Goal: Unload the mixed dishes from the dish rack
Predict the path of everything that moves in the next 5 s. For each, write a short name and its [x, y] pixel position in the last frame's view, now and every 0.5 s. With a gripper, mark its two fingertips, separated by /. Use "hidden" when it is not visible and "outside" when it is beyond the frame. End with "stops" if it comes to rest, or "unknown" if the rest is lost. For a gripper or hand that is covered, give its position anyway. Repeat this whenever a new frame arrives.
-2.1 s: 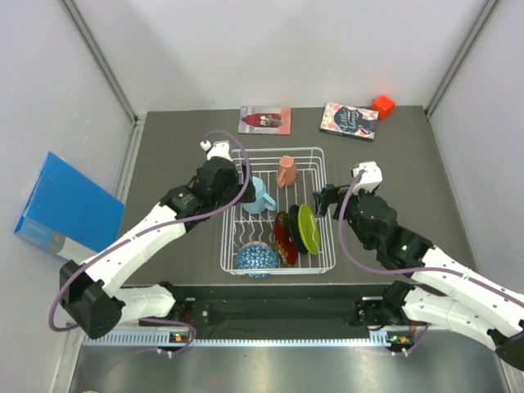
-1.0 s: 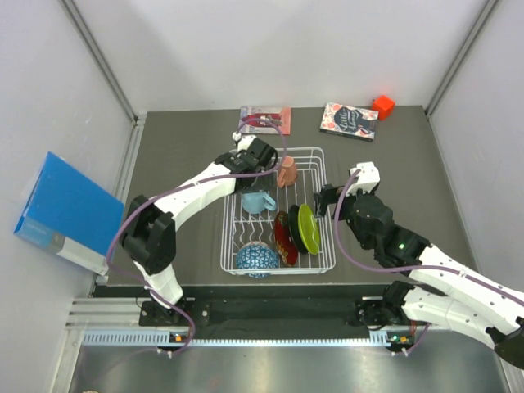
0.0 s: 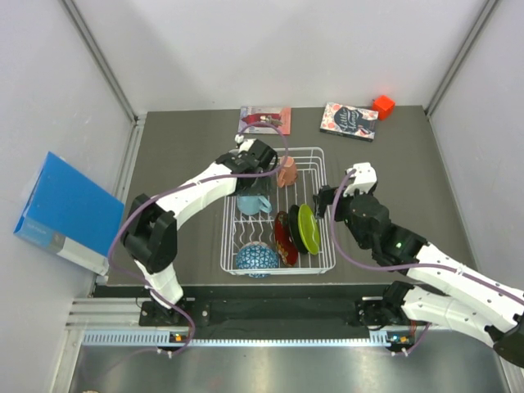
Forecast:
light blue mug: [253, 198] [269, 181] [297, 179] [306, 176] [310, 175] [316, 174] [371, 154] [401, 149] [409, 164] [408, 154] [407, 160]
robot's left gripper: [237, 192]/[261, 192] [240, 162]/[267, 161] [289, 176]/[301, 181] [297, 166]/[299, 177] [296, 170]/[297, 180] [298, 166]/[304, 174] [265, 147]/[281, 148] [251, 164]/[273, 156] [238, 179]/[261, 174] [237, 184]/[261, 180] [240, 187]/[263, 182]
robot's right gripper: [314, 195]/[345, 191] [317, 190]/[348, 186] [332, 180]/[356, 177] [321, 187]/[338, 178] [302, 185]/[307, 180] [315, 181]/[316, 181] [352, 171]/[354, 171] [412, 134]/[414, 136] [402, 162]/[403, 163] [400, 147]/[402, 148] [398, 153]/[404, 158]

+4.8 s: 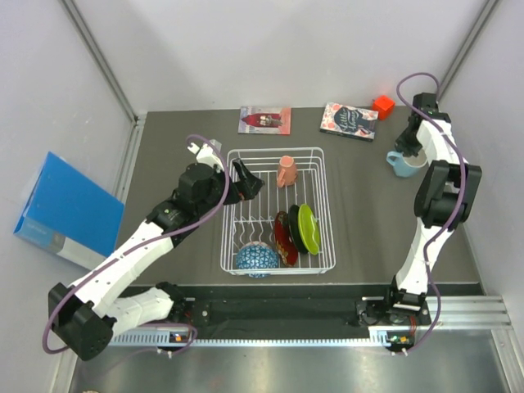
salmon pink mug: [287, 171] [287, 171] [287, 171] [287, 171] [287, 171] [287, 171] [287, 171] [287, 171] [286, 171] [282, 167] [273, 143]
robot's left gripper: [239, 187]/[263, 182] [242, 189]/[265, 185] [239, 184]/[263, 179] [246, 172]/[272, 166] [251, 170]/[277, 165] [253, 169]/[279, 166] [272, 170]/[289, 174] [274, 170]/[289, 175] [279, 180]/[283, 181] [275, 176]/[278, 177] [272, 152]/[275, 152]
robot's right gripper: [400, 155]/[402, 156] [391, 147]/[404, 157] [374, 109]/[393, 129] [304, 138]/[333, 139] [312, 151]/[338, 150] [302, 159]/[323, 158] [310, 158]/[337, 155] [312, 162]/[340, 158] [313, 163]/[341, 159] [313, 163]/[342, 159] [325, 164]/[352, 164]

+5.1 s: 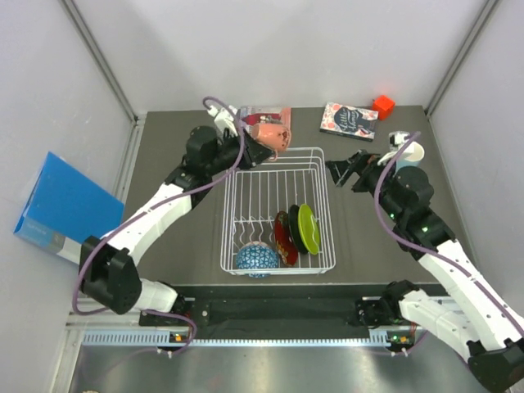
salmon pink mug: [271, 138] [285, 145] [295, 155] [315, 161] [391, 166] [399, 184] [407, 188] stops
robot's left gripper: [273, 152]/[275, 152] [288, 159]/[288, 159] [297, 170]/[298, 170] [303, 178]/[304, 177] [281, 166]/[287, 165] [273, 185]/[279, 184] [271, 189]/[276, 188] [269, 190]/[275, 190] [269, 193]/[274, 192] [269, 194]/[274, 193] [260, 194]/[267, 193]
robot's right gripper: [327, 161]/[351, 162] [318, 159]/[327, 155] [305, 159]/[312, 156] [301, 160]/[301, 160] [383, 146]/[385, 147] [392, 178]/[394, 179] [400, 184]/[402, 185] [400, 185]/[402, 186] [392, 185]/[398, 190] [392, 164]/[400, 172] [346, 151]/[366, 154]

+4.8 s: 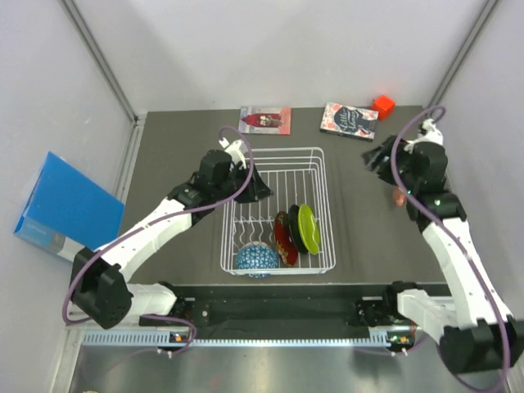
lime green plate: [309, 228] [309, 228] [309, 228] [309, 228] [309, 228] [309, 228] [308, 212] [310, 201] [309, 210] [301, 220] [298, 224]
robot's left gripper: [266, 193]/[272, 193] [243, 195]/[251, 196] [252, 203]/[259, 204] [259, 207]/[265, 208] [257, 209]/[263, 210] [257, 210]/[263, 211] [257, 210]/[263, 211] [254, 197]/[261, 198] [253, 193]/[260, 195] [268, 204]/[277, 210] [273, 210]/[280, 215]
robot's right gripper: [364, 154]/[380, 163] [324, 187]/[346, 187] [305, 214]/[325, 209] [300, 231]/[316, 225] [298, 229]/[309, 226] [300, 229]/[300, 229] [300, 217]/[300, 216] [308, 206]/[309, 205] [307, 236]/[307, 235] [299, 244]/[299, 244] [295, 245]/[295, 245]

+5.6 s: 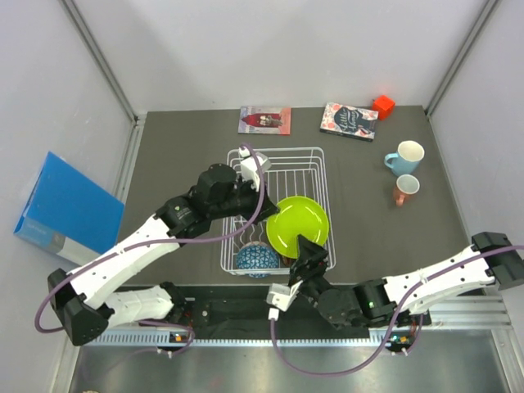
lime green plate: [297, 227] [248, 166] [204, 137] [201, 136] [206, 143] stops
robot's left gripper: [278, 208]/[278, 208] [229, 164]/[229, 164] [181, 141]/[181, 141] [183, 142]/[183, 142] [188, 151]/[190, 148] [179, 146]/[184, 140] [210, 149]/[218, 145] [209, 170]/[217, 167] [210, 176]/[217, 173] stops
robot's right gripper: [291, 254]/[297, 236] [306, 226]/[341, 205] [337, 209]/[369, 201] [330, 215]/[362, 205] [326, 216]/[359, 205] [317, 217]/[351, 205] [289, 201]/[317, 191] [279, 216]/[295, 210] [284, 229]/[297, 224] [287, 231]/[290, 230] [288, 233]/[290, 232]

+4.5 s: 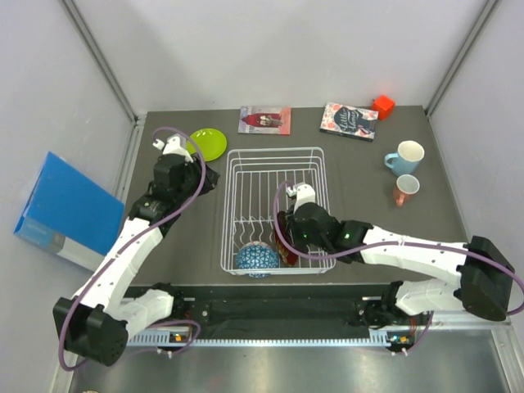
black plate: [299, 228] [298, 225] [299, 213] [299, 224] [288, 231] [280, 232] [280, 232] [275, 226] [215, 153] [174, 149] [169, 152]
robot's left gripper: [211, 178]/[218, 175] [213, 179]/[220, 176] [214, 179]/[221, 177] [230, 172]/[250, 168] [256, 192]/[272, 197] [268, 209]/[275, 213] [274, 216]/[274, 217] [267, 209]/[268, 210] [197, 145]/[198, 144] [156, 151]/[157, 150] [154, 155]/[155, 154]
robot's right gripper: [287, 231]/[290, 230] [288, 233]/[290, 232] [296, 222]/[298, 221] [299, 245]/[299, 244] [289, 251]/[289, 250] [282, 253]/[282, 252] [283, 252]/[283, 251] [286, 254]/[293, 233] [306, 214]/[343, 193] [319, 210]/[356, 195] [314, 210]/[350, 194]

